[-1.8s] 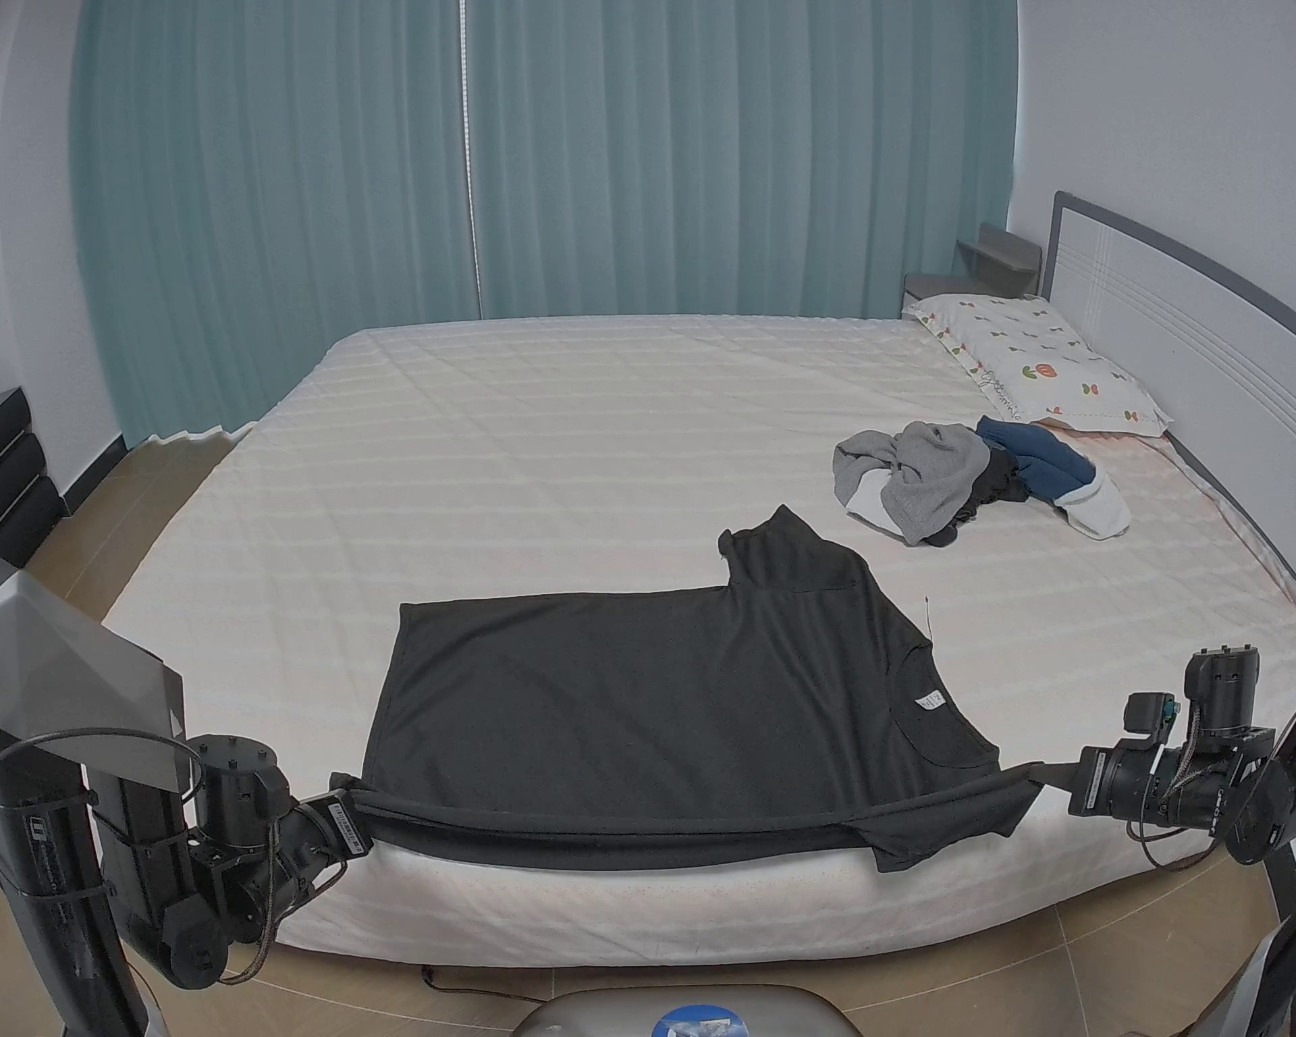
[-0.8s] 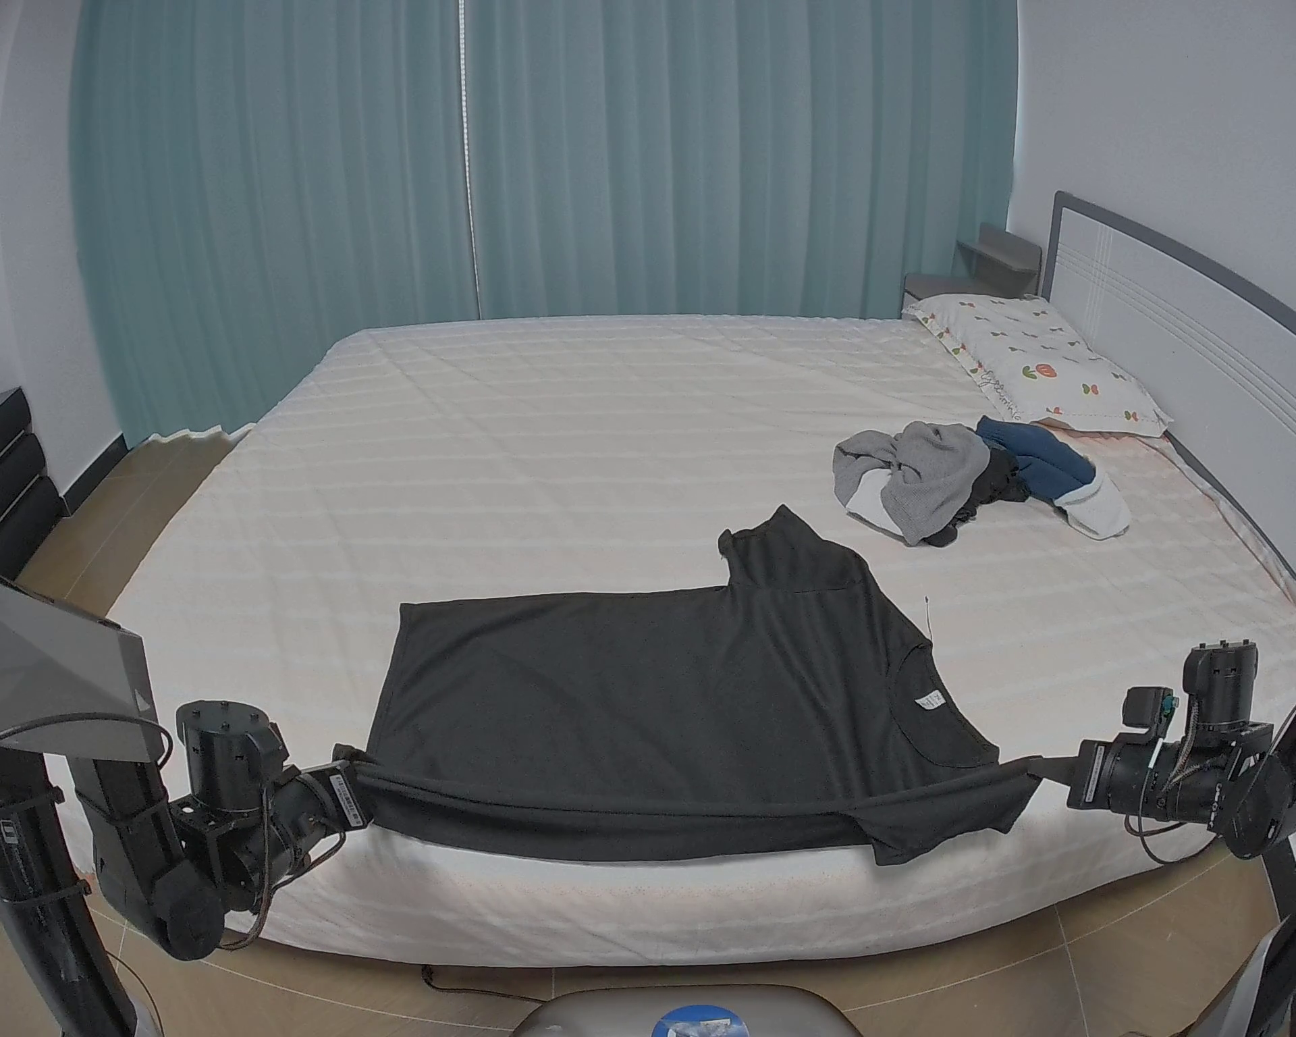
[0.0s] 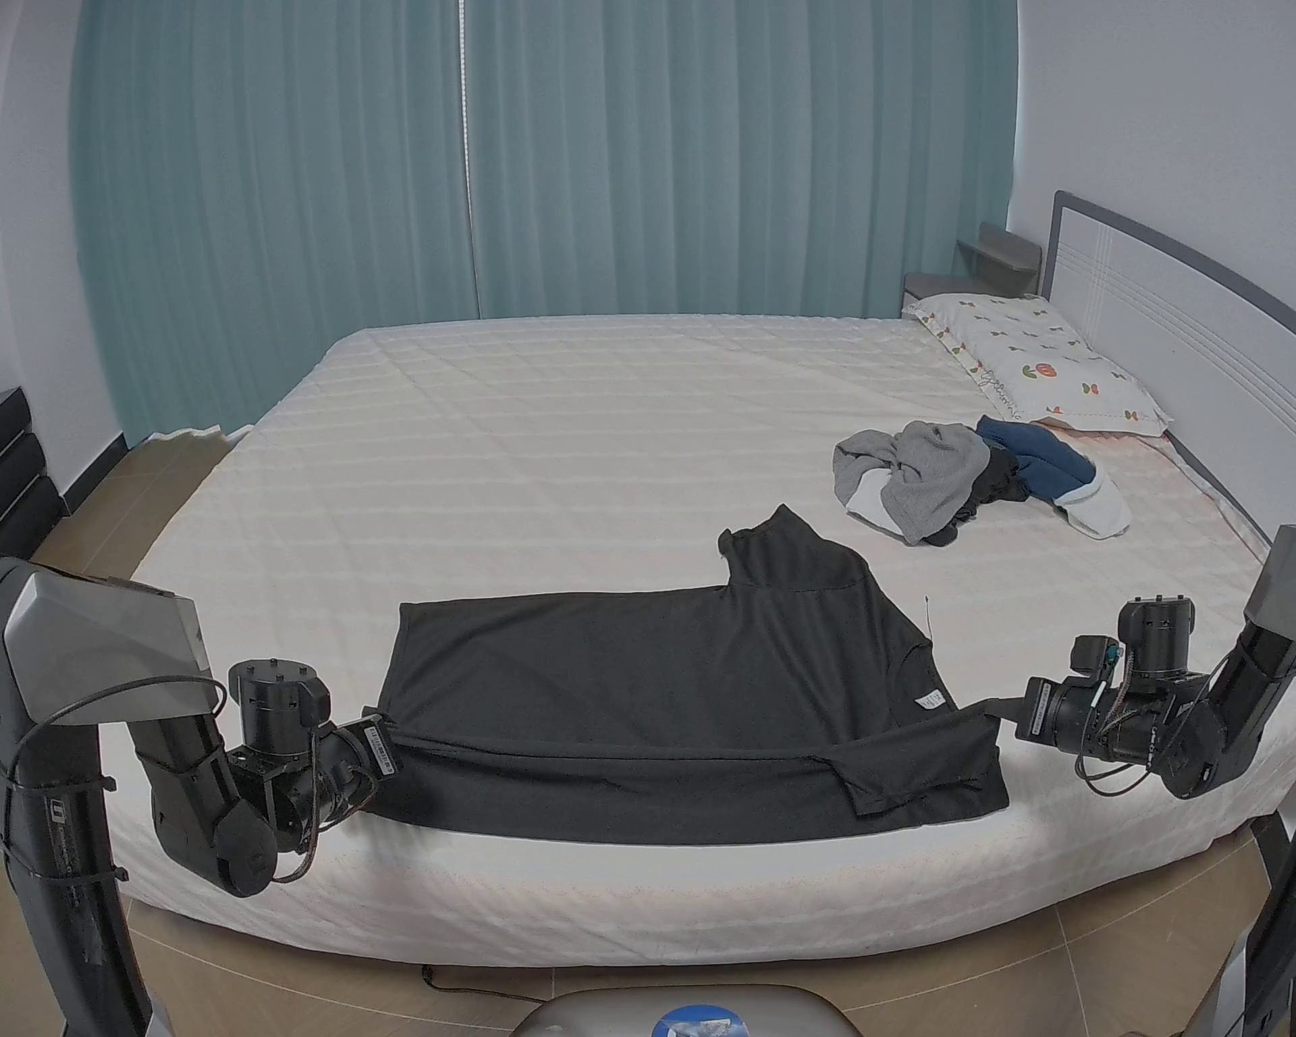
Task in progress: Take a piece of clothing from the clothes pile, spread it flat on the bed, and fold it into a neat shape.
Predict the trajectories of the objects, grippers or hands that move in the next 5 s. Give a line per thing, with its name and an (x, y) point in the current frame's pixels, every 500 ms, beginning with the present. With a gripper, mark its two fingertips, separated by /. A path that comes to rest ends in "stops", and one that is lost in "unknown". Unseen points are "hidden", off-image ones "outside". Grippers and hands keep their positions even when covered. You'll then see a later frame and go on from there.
robot's left gripper: (367, 730)/(371, 728) (376, 724)/(380, 722) (380, 719)/(384, 718) (381, 718)/(391, 714) (341, 731)/(409, 692) (348, 759)/(391, 697) (350, 758)/(391, 694) (352, 761)/(393, 697) (352, 762)/(393, 698) (346, 751)/(387, 686) (343, 740)/(383, 675)
robot's right gripper: (992, 698)/(995, 698) (963, 685)/(966, 687) (962, 677)/(965, 679) (958, 675)/(966, 680) (944, 657)/(989, 706) (920, 691)/(962, 757) (898, 707)/(941, 771) (914, 734)/(923, 746) (929, 740)/(932, 743) (914, 676)/(953, 747) (959, 614)/(982, 688)

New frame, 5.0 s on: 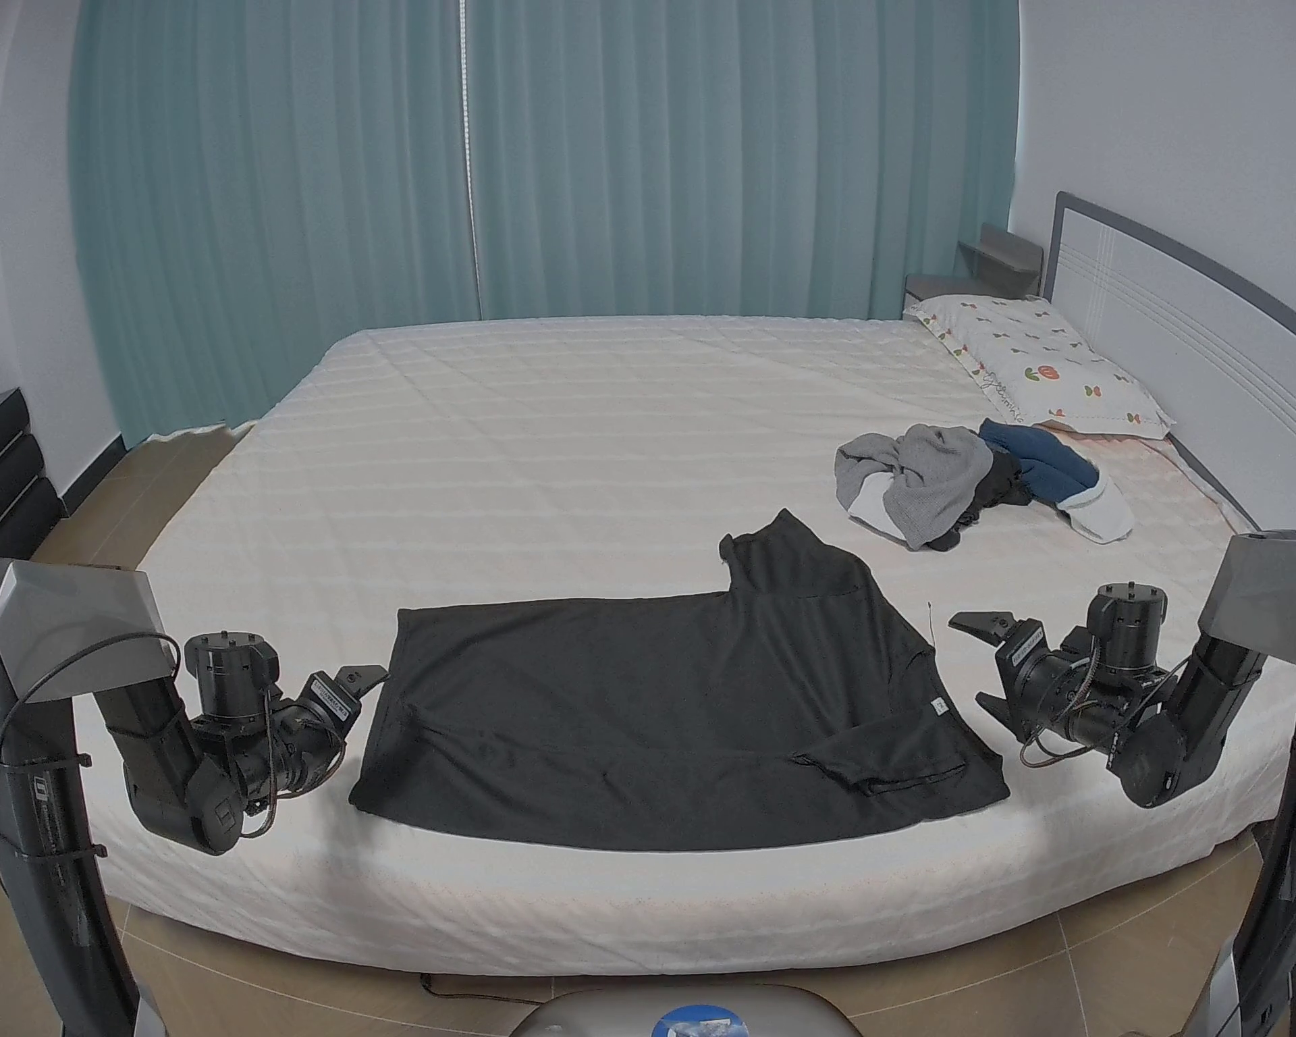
black T-shirt: (686, 707) (675, 721) (663, 736) stops
robot's left gripper: (343, 740)/(383, 675) (352, 744)/(394, 678) (353, 739)/(396, 673) (339, 738)/(399, 682) (348, 740)/(413, 691) (365, 754)/(404, 726) (366, 757)/(371, 754) (364, 757)/(368, 754) (365, 757)/(369, 754) (365, 756)/(369, 754) (353, 755)/(357, 753)
robot's right gripper: (959, 614)/(982, 688) (956, 651)/(977, 724) (952, 657)/(975, 729) (928, 657)/(962, 719) (925, 655)/(967, 702) (929, 667)/(972, 711) (920, 698)/(967, 727) (906, 715)/(950, 736) (889, 736)/(933, 754) (915, 747)/(917, 748) (923, 732)/(925, 733)

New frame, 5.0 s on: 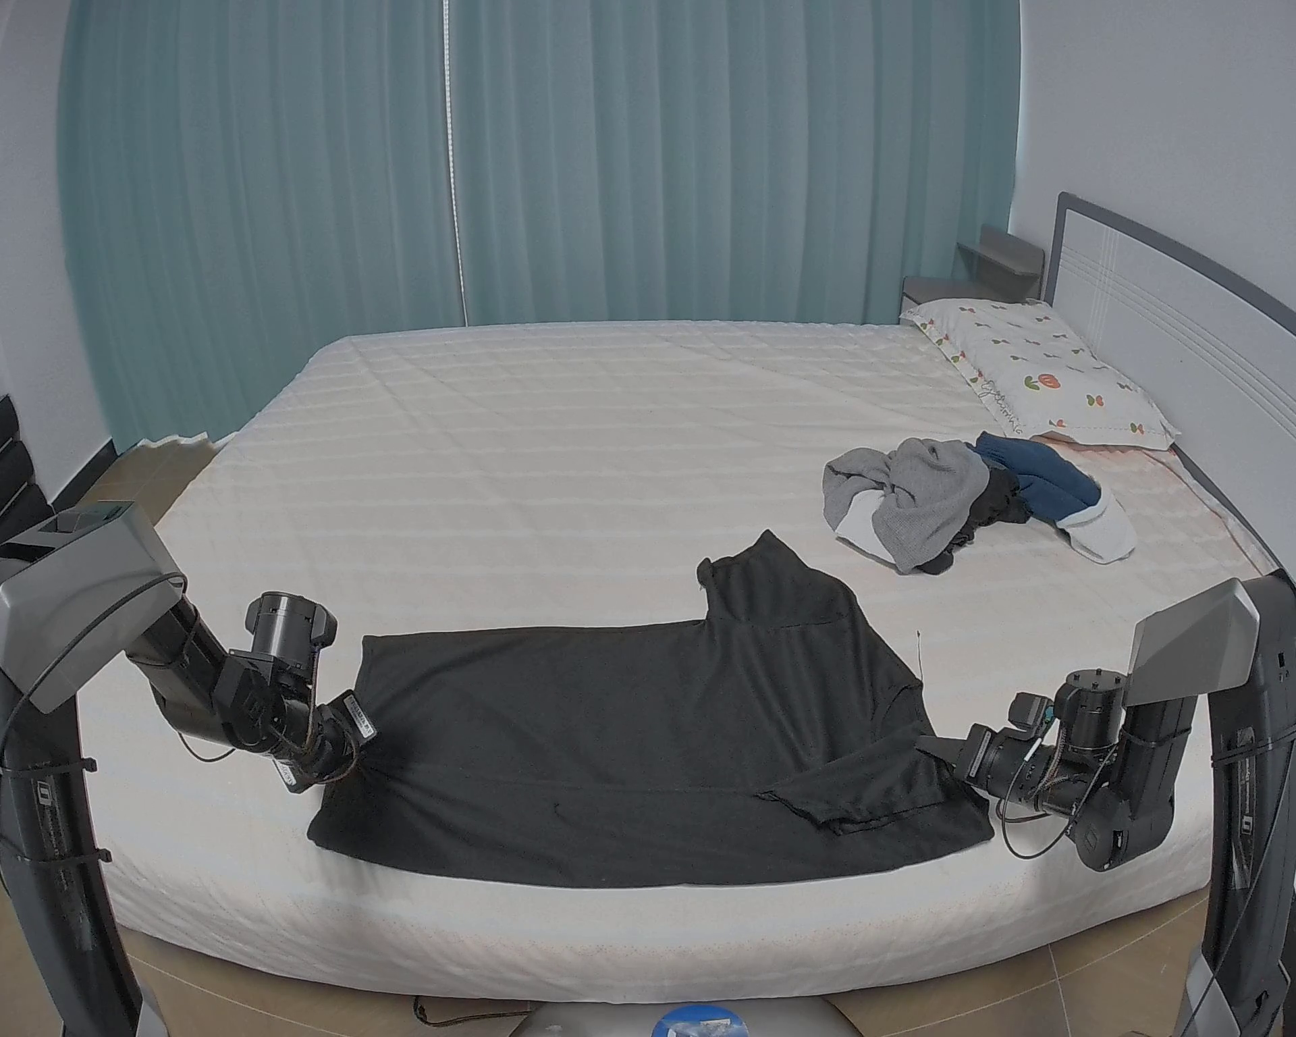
black T-shirt: (658, 737) (656, 733) (656, 733) (656, 733) (656, 733) (640, 753) (633, 765) stops
robot's left gripper: (353, 755)/(357, 753) (349, 751)/(353, 748) (327, 771)/(380, 730) (325, 763)/(381, 705) (323, 747)/(372, 681) (322, 739)/(370, 671) (312, 719)/(358, 650) (310, 671)/(359, 614) (330, 666)/(376, 621) (333, 683)/(380, 640) (344, 653)/(346, 650)
robot's right gripper: (923, 732)/(925, 733) (928, 711)/(930, 712) (913, 711)/(932, 723) (923, 674)/(956, 715) (934, 666)/(964, 710) (934, 669)/(965, 713) (931, 672)/(962, 716) (928, 678)/(958, 721) (922, 686)/(954, 729) (922, 689)/(954, 732) (920, 678)/(952, 720)

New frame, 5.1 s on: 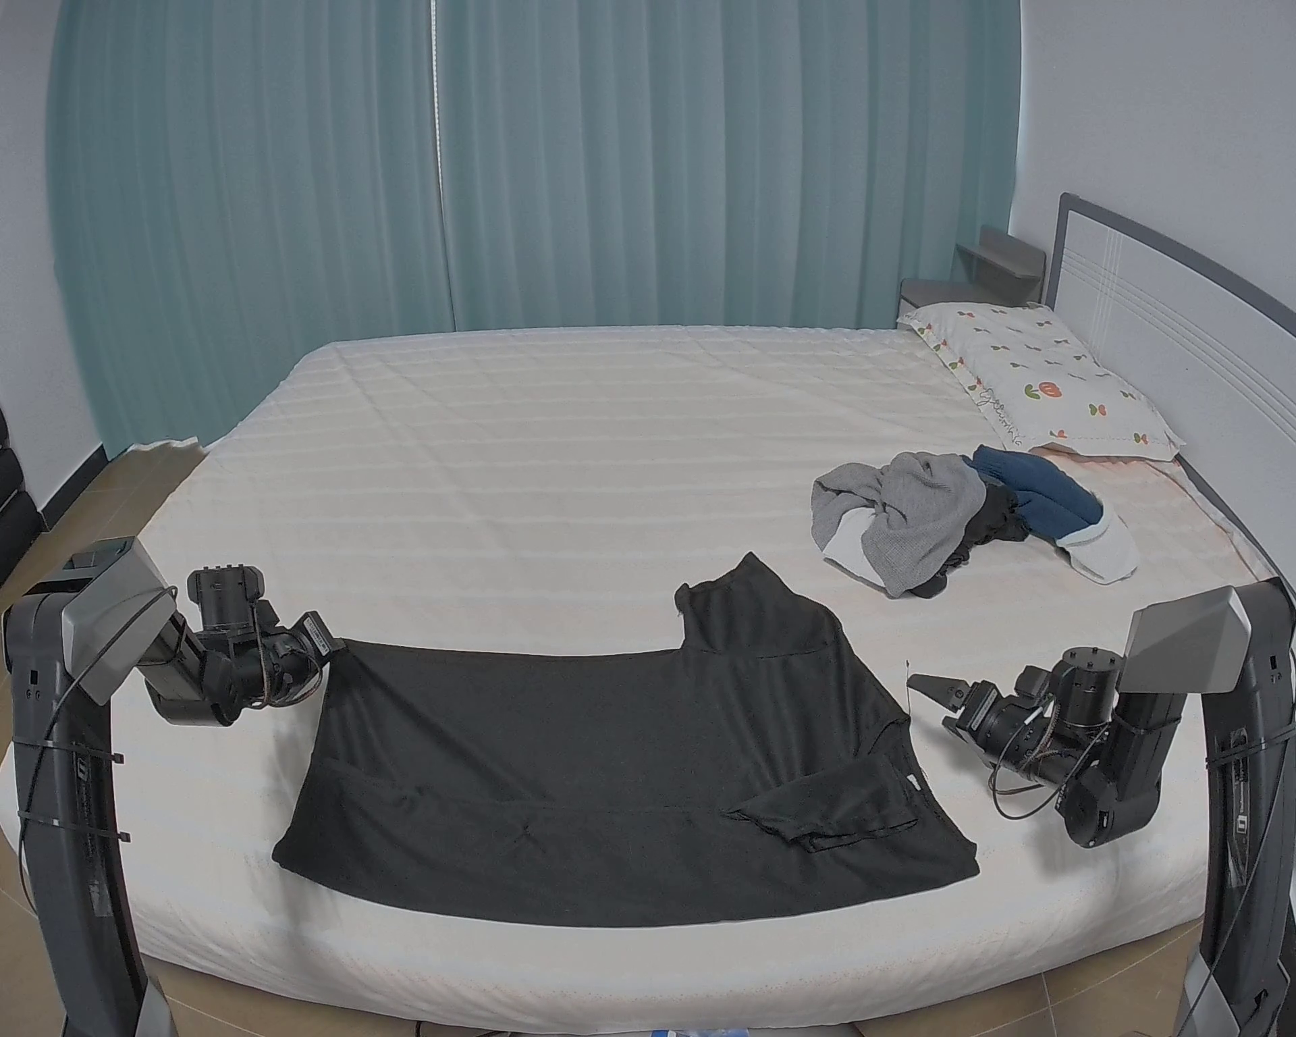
black T-shirt: (630, 768) (630, 768) (630, 768) (630, 767) (628, 764) (628, 765) (628, 773) (628, 781) (628, 792) (628, 802) (628, 809)
robot's left gripper: (340, 649)/(342, 646) (337, 651)/(339, 648) (334, 654)/(336, 651) (333, 654)/(335, 651) (331, 651)/(333, 648) (322, 639)/(324, 636) (314, 647)/(317, 645) (317, 667)/(320, 666) (316, 697)/(320, 696) (310, 728)/(314, 729) (309, 766)/(313, 767)
robot's right gripper: (914, 671)/(947, 712) (851, 620)/(901, 650) (800, 570)/(858, 596) (801, 583)/(835, 598) (824, 591)/(827, 593) (846, 564)/(848, 565) (869, 577)/(872, 579) (880, 619)/(883, 621) (894, 673)/(898, 675) (902, 728)/(905, 729) (911, 753)/(914, 754)

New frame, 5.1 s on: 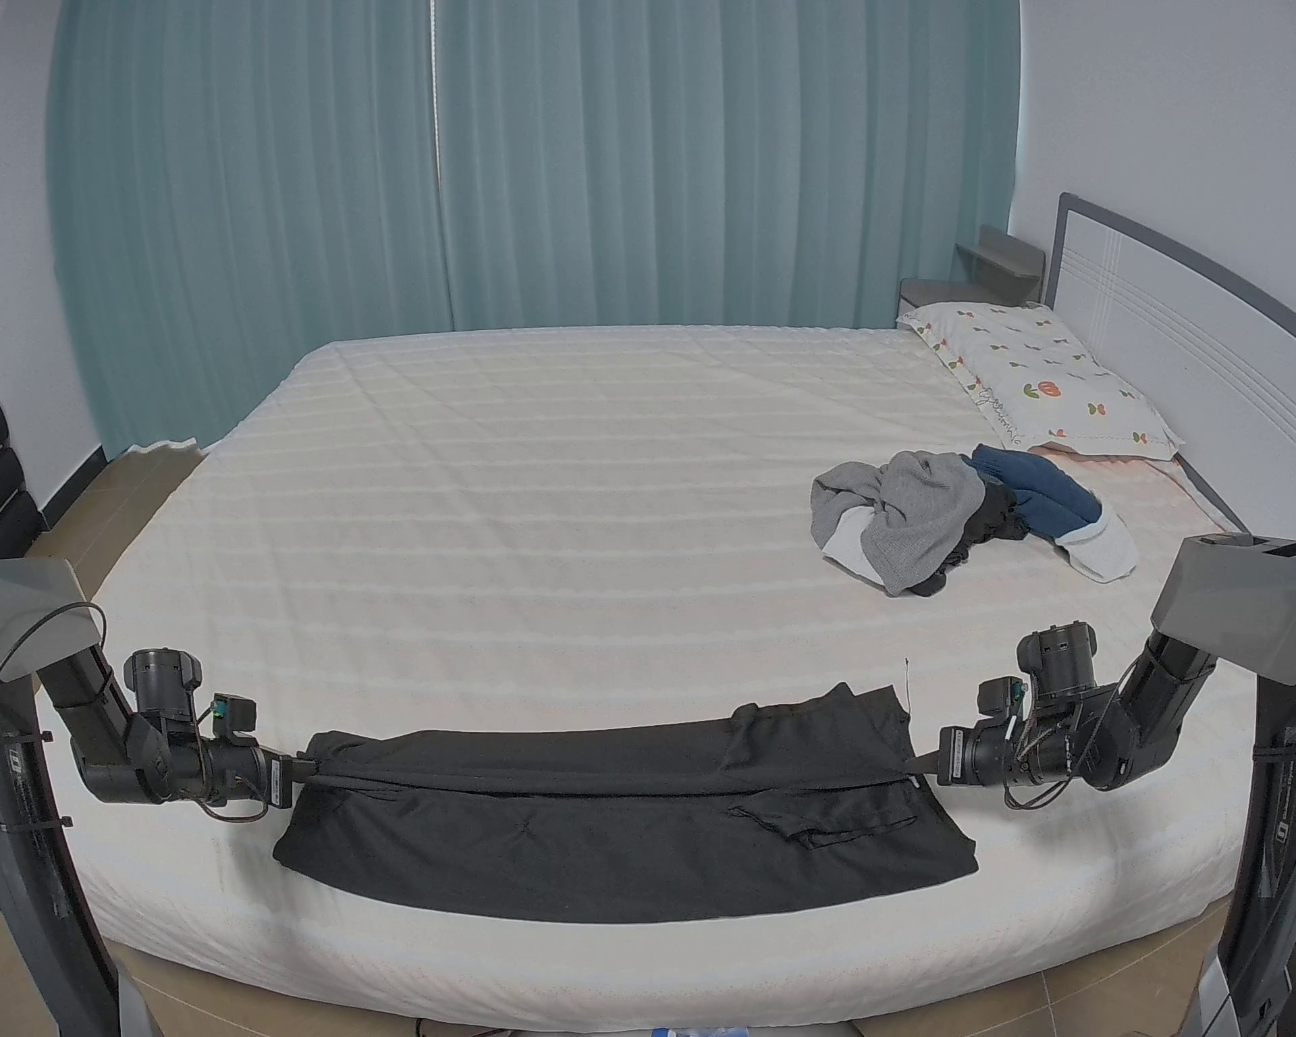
robot's left gripper: (309, 766)/(313, 767) (280, 754)/(339, 773) (274, 735)/(329, 732) (306, 727)/(364, 706) (339, 730)/(351, 725) (326, 713)/(330, 711) (327, 714)/(330, 712) (327, 715)/(330, 714) (301, 726)/(358, 701) (282, 728)/(347, 702) (284, 755)/(344, 715)
robot's right gripper: (912, 756)/(915, 756) (882, 731)/(939, 744) (884, 680)/(932, 722) (881, 675)/(926, 724) (877, 680)/(922, 727) (865, 671)/(911, 720) (865, 683)/(892, 710) (887, 669)/(890, 673) (873, 644)/(915, 694) (885, 631)/(928, 685) (889, 675)/(934, 734)

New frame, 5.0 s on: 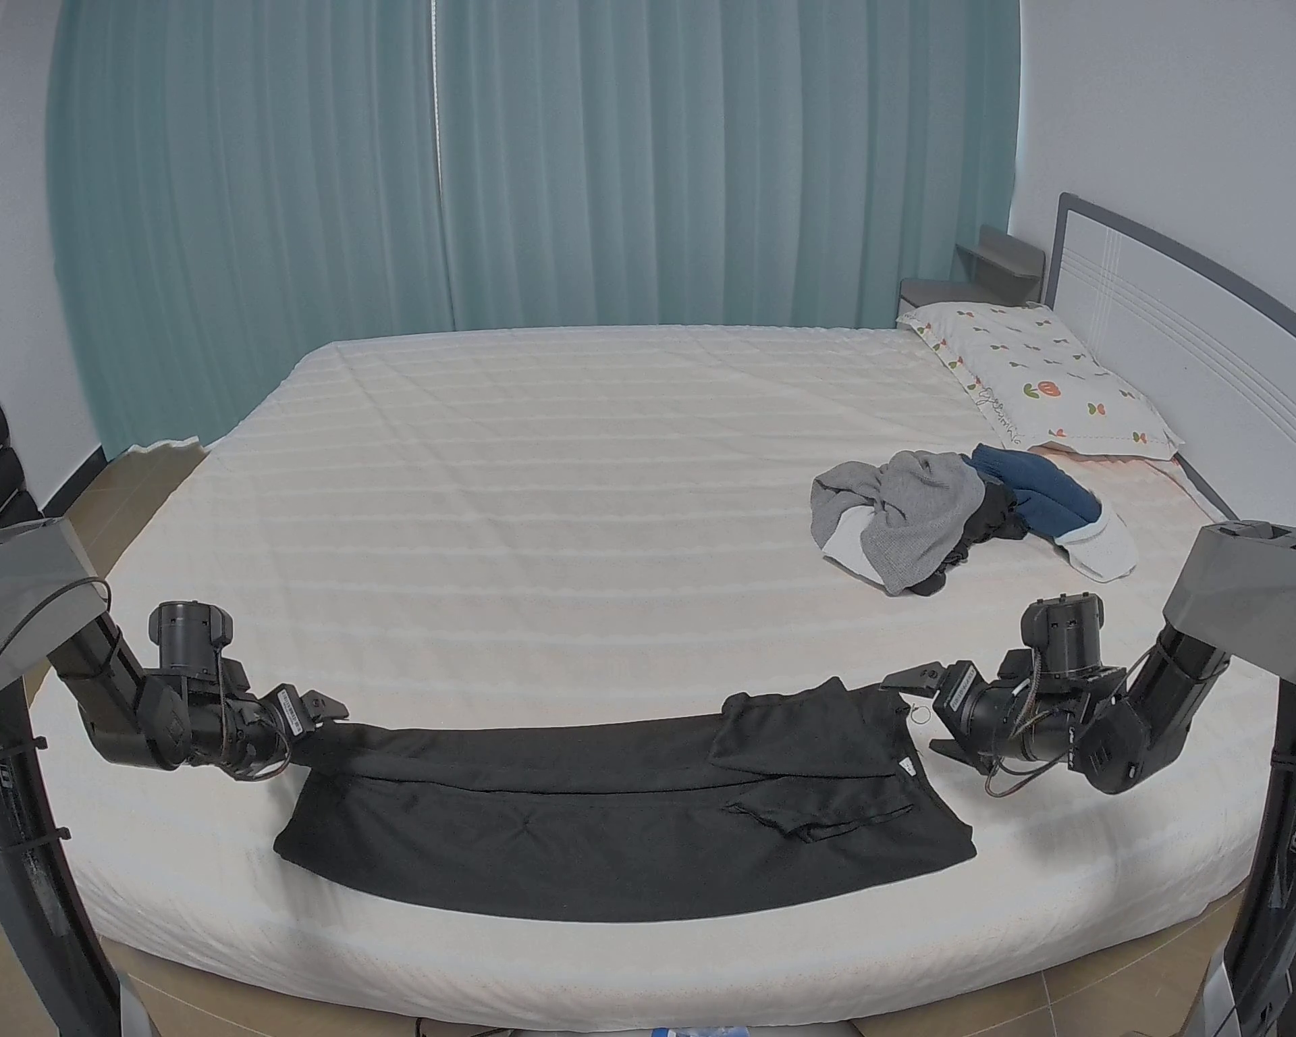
black T-shirt: (628, 806) (628, 806) (628, 806) (628, 801) (628, 781) stops
robot's left gripper: (284, 755)/(344, 715) (281, 800)/(336, 753) (299, 824)/(348, 770) (304, 830)/(353, 776) stops
robot's right gripper: (889, 675)/(934, 734) (878, 693)/(918, 762) (832, 732)/(883, 793) (831, 747)/(886, 806) (814, 748)/(870, 807) (805, 740)/(857, 793) (840, 768)/(843, 772) (853, 781)/(856, 784) (849, 803)/(857, 810) (843, 769)/(905, 824) (858, 743)/(918, 794)

